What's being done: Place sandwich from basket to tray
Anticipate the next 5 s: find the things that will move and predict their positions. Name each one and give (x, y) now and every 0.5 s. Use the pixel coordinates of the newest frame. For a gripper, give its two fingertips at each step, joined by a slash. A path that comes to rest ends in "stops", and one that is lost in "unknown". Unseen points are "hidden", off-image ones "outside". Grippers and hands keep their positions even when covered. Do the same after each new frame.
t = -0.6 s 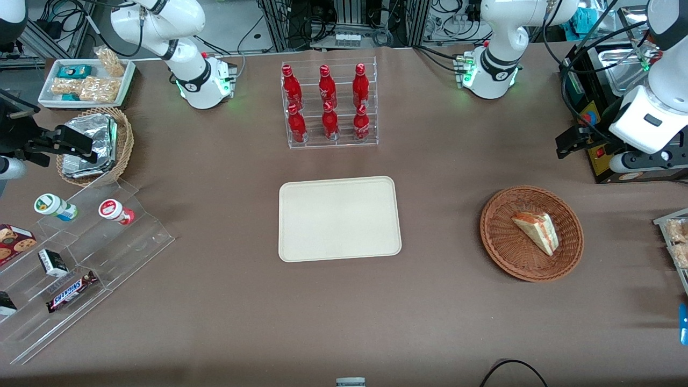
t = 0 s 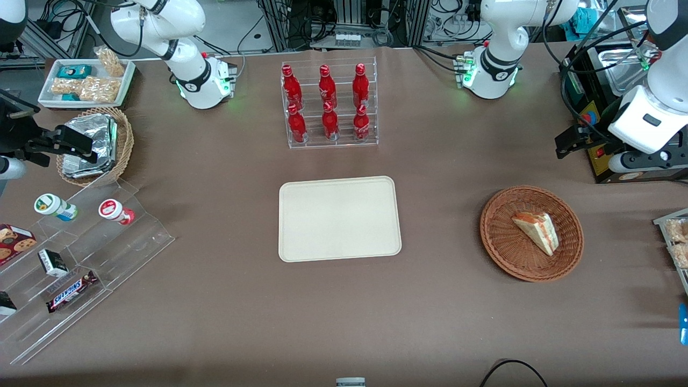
triangular sandwich: (539, 231) (539, 231) (539, 231) (539, 231) (539, 231) (539, 231) (538, 231) (522, 229) (476, 227) (417, 226) (358, 226)
gripper: (560, 155)/(603, 151) (559, 155)/(603, 151) (555, 162)/(596, 157) (541, 204)/(575, 198) (543, 219)/(573, 211) (541, 234)/(562, 215) (528, 232)/(542, 218) (530, 221)/(535, 217) (470, 213)/(475, 212) (387, 212)/(392, 211) (343, 210)/(348, 209)

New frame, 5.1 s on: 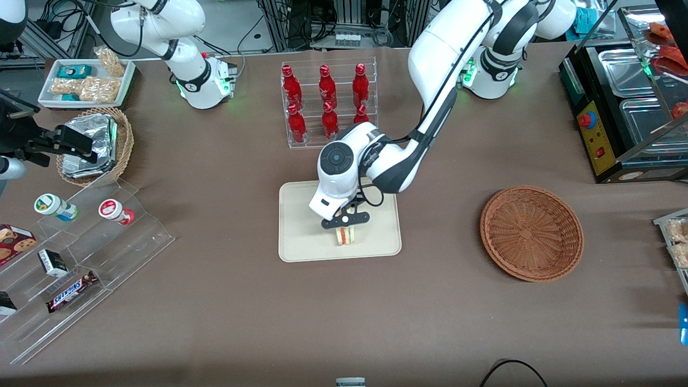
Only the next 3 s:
gripper: (340, 211)/(345, 210) (334, 206)/(340, 205) (321, 207)/(345, 204) (349, 192)/(381, 184) (414, 192)/(448, 187) (490, 177)/(527, 177) (542, 160)/(583, 164)

